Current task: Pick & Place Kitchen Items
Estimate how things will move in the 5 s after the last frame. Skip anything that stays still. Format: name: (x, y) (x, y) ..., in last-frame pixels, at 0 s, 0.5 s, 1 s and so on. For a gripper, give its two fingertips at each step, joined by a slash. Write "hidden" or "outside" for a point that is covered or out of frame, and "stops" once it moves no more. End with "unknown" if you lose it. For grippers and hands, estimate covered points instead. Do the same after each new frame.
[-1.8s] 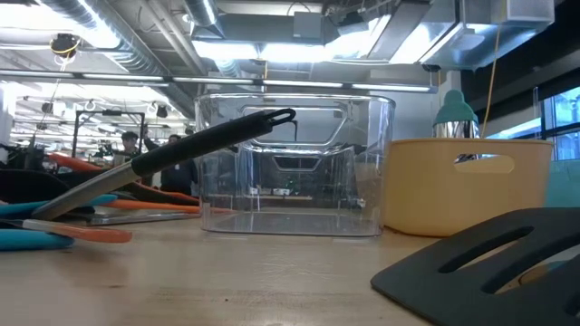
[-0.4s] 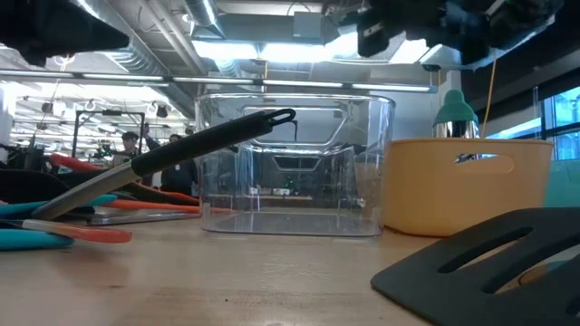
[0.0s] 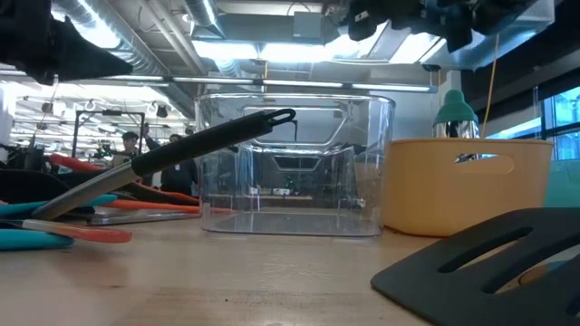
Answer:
left gripper: (133, 67)/(129, 71) (121, 41)/(116, 45) (112, 2)/(101, 4) outside (231, 13)/(224, 17) (212, 6)/(204, 6) (223, 36)/(215, 39) (233, 66)/(227, 71) (210, 115)/(192, 116) (196, 135)/(183, 135) (179, 158)/(165, 155)
right gripper: (353, 38)/(330, 13) (353, 40)/(328, 13) (353, 42)/(328, 14) (355, 44)/(328, 14) (355, 43)/(328, 14) (352, 42)/(326, 13) (356, 53)/(327, 16) (360, 63)/(328, 18) stops

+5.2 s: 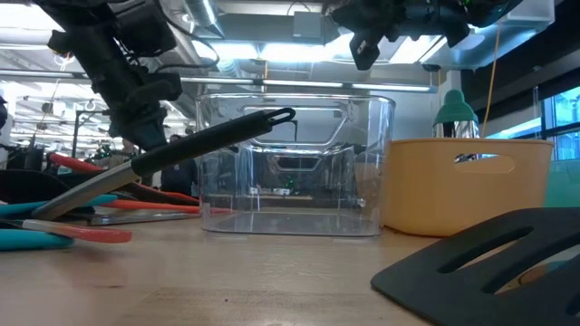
red silicone utensil: (122, 180) (122, 180) (122, 180) (122, 183) (135, 163) (156, 128) (188, 92) (255, 67) (287, 102) (279, 136) (276, 152)
left gripper: (172, 168)/(156, 163) (178, 179)/(153, 175) (185, 190)/(150, 188) (180, 198)/(155, 196) (181, 177)/(163, 175) (188, 138)/(172, 134) (210, 98)/(196, 95) (285, 74)/(271, 76) (314, 111)/(302, 110) (303, 151)/(293, 155) (302, 169)/(293, 172)
right gripper: (361, 69)/(328, 16) (362, 70)/(329, 18) (362, 71)/(330, 20) (363, 73)/(330, 23) (366, 77)/(331, 26) (369, 81)/(333, 30) (376, 82)/(336, 31) (395, 71)/(346, 28) (425, 75)/(373, 46) stops

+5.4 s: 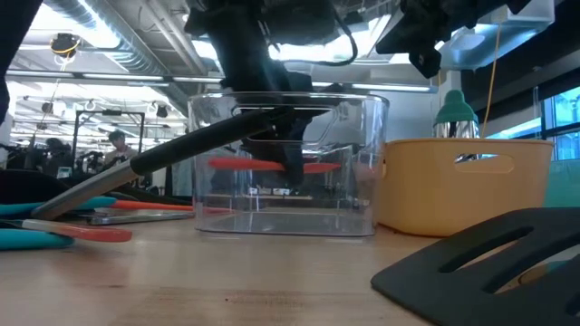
red silicone utensil: (273, 166) (276, 179) (281, 204) (284, 217) stops
clear plastic bin: (287, 164) (293, 164) (298, 164) stops
left gripper: (302, 184)/(292, 186) (306, 194)/(294, 195) (316, 192)/(298, 192) (318, 122)/(300, 129) (254, 68)/(243, 76) (173, 54)/(166, 57) outside outside (85, 20)/(71, 21) (80, 55)/(58, 54) (74, 90)/(43, 88)
right gripper: (428, 77)/(376, 49) (428, 77)/(376, 49) (428, 77)/(376, 49) (429, 78)/(377, 51) (431, 80)/(379, 53) (432, 80)/(381, 53) (428, 74)/(381, 40) (424, 67)/(382, 26) (415, 60)/(389, 11) (414, 53)/(387, 10) (412, 45)/(385, 9)

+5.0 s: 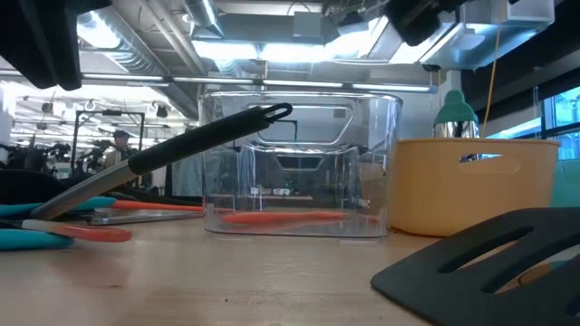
black slotted spatula: (507, 267) (507, 267) (507, 267) (507, 267) (507, 267) (507, 267) (507, 267) (507, 267) (507, 267) (499, 255) (476, 199)
left gripper: (74, 90)/(43, 88) (113, 54)/(91, 55) (151, 19)/(139, 21) (168, 6)/(159, 11) (170, 9)/(160, 15) (172, 11)/(161, 19) (171, 11)/(160, 19) outside outside outside outside
right gripper: (412, 45)/(385, 9) (467, 85)/(437, 55) (522, 125)/(489, 101) (548, 137)/(513, 115) (556, 129)/(519, 107) (564, 123)/(527, 102) (573, 124)/(541, 105) (578, 135)/(556, 114) (578, 128)/(552, 105) (572, 147)/(529, 120) (549, 158)/(498, 73)

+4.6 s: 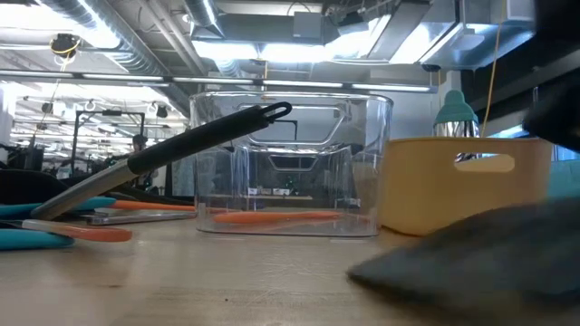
black slotted spatula: (497, 252) (471, 186) (426, 195) (376, 231) stops
shiny metal spoon: (557, 279) (557, 279) (564, 281) (544, 281) (544, 281) (544, 281) (544, 281) (544, 281) (544, 281) (544, 281) (535, 278)
right gripper: (571, 152)/(524, 125) (544, 159)/(491, 60) (511, 168)/(475, 72) (422, 188)/(420, 92) outside outside (384, 48)/(373, 23) (410, 42)/(397, 23) (412, 49)/(426, 29) (407, 92)/(468, 77) (424, 139)/(486, 143)

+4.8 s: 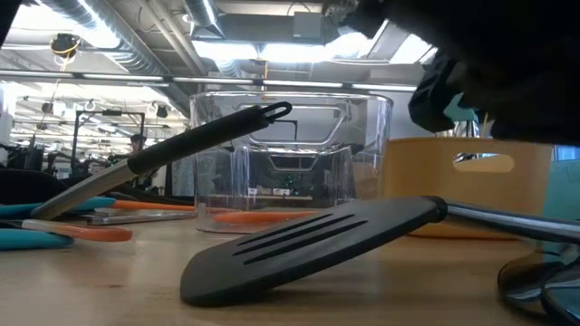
black slotted spatula: (376, 231) (368, 231) (360, 230) (352, 230) (340, 229) (329, 229) stops
shiny metal spoon: (544, 281) (521, 274) (498, 268) (476, 262) (470, 263) (464, 265) stops
right gripper: (430, 130)/(497, 136) (414, 151)/(471, 153) (397, 171)/(445, 171) (381, 192)/(419, 188) (352, 189)/(394, 191) (324, 187)/(369, 194) (308, 189)/(358, 192) (301, 195)/(355, 186) (298, 198)/(357, 178) (314, 186)/(377, 161) (312, 137)/(369, 106)

